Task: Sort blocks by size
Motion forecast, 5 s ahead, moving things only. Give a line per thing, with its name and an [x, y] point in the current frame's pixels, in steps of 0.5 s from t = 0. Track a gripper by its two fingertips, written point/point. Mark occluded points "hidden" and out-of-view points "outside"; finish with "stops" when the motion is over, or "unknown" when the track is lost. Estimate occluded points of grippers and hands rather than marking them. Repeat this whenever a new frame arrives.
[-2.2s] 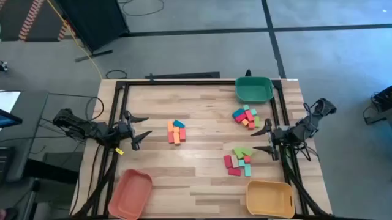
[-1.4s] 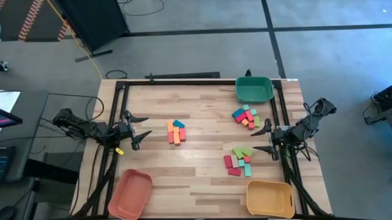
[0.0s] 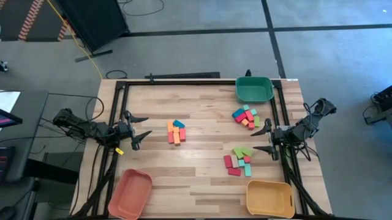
robot's left gripper: [149, 120]/[152, 131] [149, 120]/[152, 131] [149, 120]/[152, 131] [149, 120]/[152, 131] [148, 118]/[150, 129] [145, 113]/[148, 124] [148, 119]/[150, 131] [165, 126]/[165, 138] [172, 128]/[170, 138] [172, 135]/[170, 145] [163, 140]/[161, 150]

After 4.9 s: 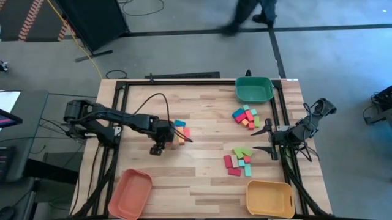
red rectangular block: [170, 139] hidden hidden hidden hidden hidden hidden hidden [140, 180] stops
robot's left gripper: [165, 139]/[162, 149] [167, 140]/[163, 150] [168, 140]/[162, 150] [164, 141]/[160, 147] [163, 142]/[160, 146] [158, 146]/[156, 151] [139, 174]/[137, 180] [136, 179]/[135, 184] [131, 170]/[131, 179] [135, 170]/[134, 180] [158, 134]/[158, 144]

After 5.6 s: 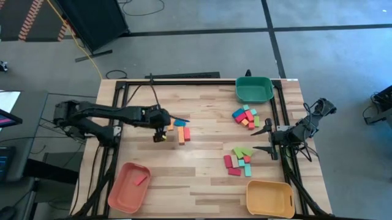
orange rectangular block: [170, 125] hidden hidden hidden hidden [147, 155] [137, 172] [135, 177] [133, 181] [132, 186] [130, 191]
robot's left gripper: [165, 118]/[167, 131] [168, 117]/[169, 131] [169, 120]/[171, 133] [170, 123]/[170, 132] [164, 129]/[163, 139] [148, 150]/[147, 162] [136, 169]/[134, 180] [137, 175]/[135, 186] [137, 173]/[134, 186] [137, 174]/[134, 187] [142, 172]/[137, 185]
robot's right gripper: [253, 147]/[251, 134] [252, 147]/[251, 134] [252, 147]/[251, 134] [252, 147]/[251, 134] [252, 147]/[251, 134] [252, 147]/[251, 134] [252, 147]/[251, 134] [252, 147]/[251, 134] [252, 147]/[251, 134] [252, 147]/[251, 134] [255, 137]/[254, 124]

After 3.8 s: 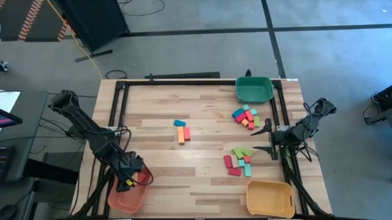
orange rectangular block: [134, 178] [132, 184] [131, 189] stops
crimson rectangular block: [228, 161] [228, 161] [228, 161] [228, 161] [228, 161] [228, 161] [228, 161] hidden hidden hidden [217, 164]
robot's left gripper: [136, 174]/[134, 186] [137, 173]/[134, 186] [138, 174]/[134, 187] [151, 164]/[146, 178] [163, 152]/[159, 165] [169, 149]/[166, 163] [177, 153]/[172, 166] [180, 150]/[176, 163] [182, 147]/[178, 160] [188, 148]/[183, 161] [199, 151]/[193, 163]
robot's right gripper: [252, 147]/[251, 134] [252, 147]/[251, 134] [254, 143]/[253, 129] [249, 137]/[249, 124] [230, 150]/[229, 136] [225, 167]/[222, 154] [230, 175]/[226, 163] [230, 166]/[229, 158] [225, 165]/[224, 161] [218, 164]/[218, 160] [226, 177]/[226, 173]

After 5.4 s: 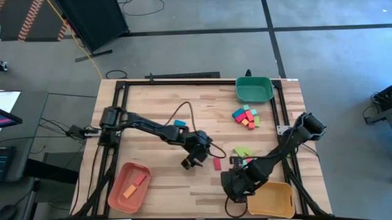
crimson rectangular block: [217, 164] [217, 164] [216, 165] [213, 166] [196, 163] [177, 164] [167, 169] hidden hidden hidden hidden
robot's left gripper: [210, 156]/[202, 166] [220, 159]/[211, 167] [217, 162]/[210, 167] [212, 163]/[208, 166] [195, 157]/[191, 160] [173, 157]/[169, 161] [155, 166]/[151, 171] [141, 171]/[138, 177] [133, 179]/[131, 185] [132, 179]/[130, 185] [128, 173]/[127, 179]
robot's right gripper: [231, 184]/[231, 179] [240, 192]/[240, 187] [241, 192]/[241, 187] [239, 189]/[239, 184] [237, 185]/[237, 180] [236, 175]/[236, 170] [232, 174]/[232, 169] [231, 172]/[230, 168] [233, 171]/[232, 167] [220, 167]/[219, 163] [212, 157]/[212, 153]

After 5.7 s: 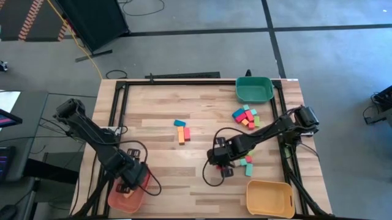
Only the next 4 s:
crimson rectangular block: [222, 167] [222, 167] [222, 167] [222, 167] [222, 167] [222, 167] [222, 167] [217, 166] [203, 164]
robot's left gripper: [135, 168]/[132, 180] [165, 160]/[160, 171] [187, 147]/[183, 158] [196, 147]/[193, 158] [208, 151]/[205, 161] [217, 159]/[214, 169] [221, 162]/[217, 171] [219, 164]/[217, 169] [205, 161]/[203, 166]
robot's right gripper: [217, 163]/[216, 159] [224, 168]/[223, 164] [232, 168]/[231, 164] [235, 171]/[235, 161] [237, 173]/[238, 162] [238, 173]/[239, 163] stops

